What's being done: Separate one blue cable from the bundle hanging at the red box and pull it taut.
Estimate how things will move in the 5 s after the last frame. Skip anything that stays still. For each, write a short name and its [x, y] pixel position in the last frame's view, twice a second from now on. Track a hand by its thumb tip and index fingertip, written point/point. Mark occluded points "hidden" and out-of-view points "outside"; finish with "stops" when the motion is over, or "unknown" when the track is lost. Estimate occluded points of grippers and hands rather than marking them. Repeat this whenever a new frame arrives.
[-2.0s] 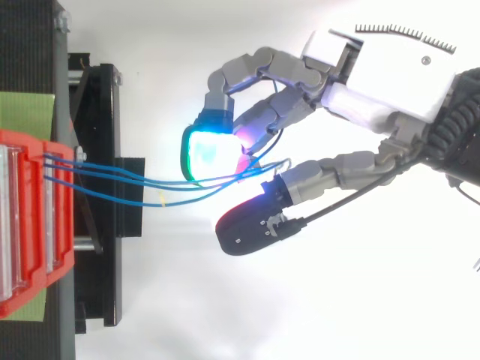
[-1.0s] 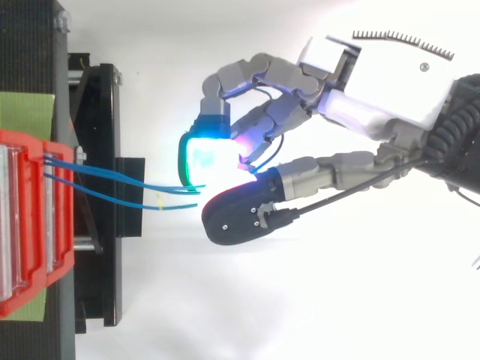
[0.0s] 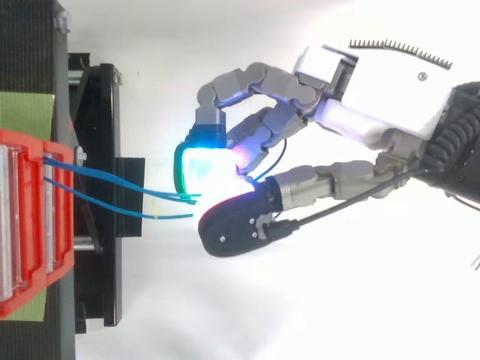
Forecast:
blue cable: [187, 196] [188, 196] [189, 196] [189, 193] [189, 190] [190, 187] [192, 182] [194, 175] [194, 178] [192, 183] [193, 184]
five-fingered robot hand: [203, 230]/[203, 196] [203, 232]/[203, 197] [203, 235]/[203, 198] [202, 232]/[203, 197] [200, 228]/[202, 196] [199, 225]/[202, 194] [197, 219]/[202, 193] [194, 212]/[204, 192] [195, 219]/[203, 194] [194, 201]/[203, 196] [191, 201]/[203, 195]

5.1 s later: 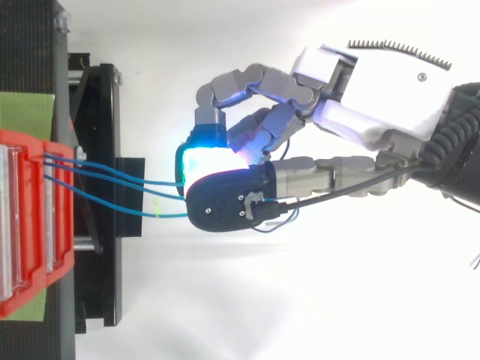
blue cable: [193, 184] [193, 185] [192, 188] [191, 189] [191, 190] [191, 191] [191, 191] [191, 192] [191, 192] [191, 195] [188, 207]
blue cable: [190, 199] [190, 199] [189, 200] [189, 201] [188, 200] [188, 202] [183, 190] [179, 191] [176, 184] [173, 183] [171, 184]
blue cable with yellow tag: [197, 214] [190, 212] [163, 203] [170, 204] [172, 211] [169, 207] [165, 203] [169, 209] [167, 205] stops
five-fingered robot hand: [191, 202]/[203, 195] [191, 204]/[203, 195] [191, 209]/[200, 197] [193, 211]/[201, 198] [193, 213]/[200, 199] [193, 213]/[198, 199] [193, 214]/[199, 199] [193, 215]/[199, 200] [193, 216]/[198, 201] [192, 220]/[202, 205] [191, 225]/[200, 221]

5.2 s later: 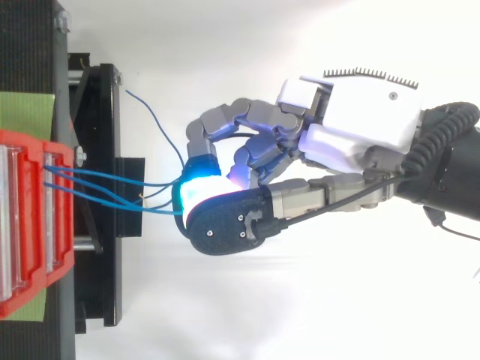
blue cable: [187, 212] [187, 211] [186, 178] [185, 166] [185, 169] [184, 172] [184, 174] [183, 179] [183, 184] [184, 183] [185, 181]
five-fingered robot hand: [191, 227]/[199, 227] [191, 222]/[198, 223] [192, 187]/[196, 190] [189, 176]/[193, 168] [186, 182]/[188, 173] [186, 187]/[187, 175] [186, 188]/[187, 175] [188, 195]/[189, 177] [187, 197]/[190, 182] [190, 203]/[194, 185] [194, 208]/[198, 188]

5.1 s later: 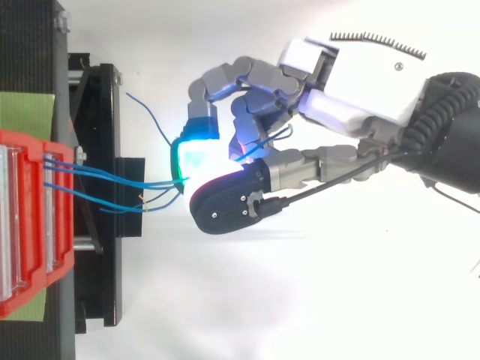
blue cable: [185, 180] [185, 177] [185, 178] [183, 169] [183, 169] [183, 165] [182, 160] [182, 154] [181, 155] stops
five-fingered robot hand: [195, 209]/[199, 188] [194, 207]/[200, 189] [195, 206]/[201, 190] [193, 185]/[199, 183] [182, 180]/[191, 182] [178, 182]/[190, 178] [174, 184]/[189, 173] [171, 152]/[191, 162] [171, 149]/[191, 160] [174, 167]/[191, 162] [177, 190]/[191, 165]

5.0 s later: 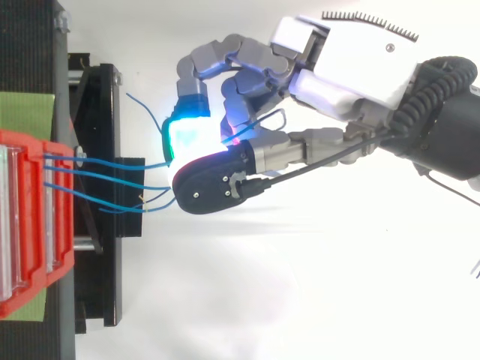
five-fingered robot hand: [177, 190]/[191, 165] [175, 190]/[191, 165] [174, 191]/[193, 165] [175, 194]/[195, 169] [176, 194]/[193, 171] [176, 195]/[191, 173] stops

